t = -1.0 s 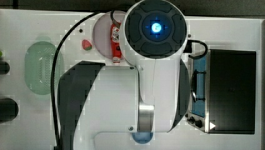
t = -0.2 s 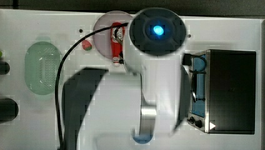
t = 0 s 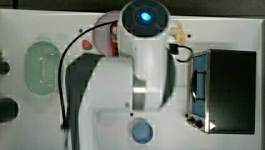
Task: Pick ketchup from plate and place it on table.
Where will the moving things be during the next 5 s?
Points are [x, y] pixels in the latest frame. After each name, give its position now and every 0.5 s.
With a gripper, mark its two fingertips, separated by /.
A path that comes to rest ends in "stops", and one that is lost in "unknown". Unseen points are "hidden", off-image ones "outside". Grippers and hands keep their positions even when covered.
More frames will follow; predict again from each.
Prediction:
red ketchup bottle: [117, 42] hidden hidden hidden [113, 40] [113, 37] [114, 36] hidden hidden hidden hidden
gripper: [145, 78]/[125, 60] [132, 69]/[113, 60] [129, 58]/[111, 53] [131, 51]/[114, 48] [126, 49]/[110, 48] [122, 45]/[110, 44] [124, 42]/[113, 41] [126, 38]/[113, 36] [143, 36]/[128, 32] [152, 72]/[138, 67] [146, 95]/[135, 91]

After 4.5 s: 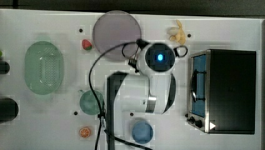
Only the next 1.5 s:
gripper: [152, 70]/[138, 66] [147, 94]/[135, 90] [146, 96]/[132, 91] [149, 90]/[132, 82]

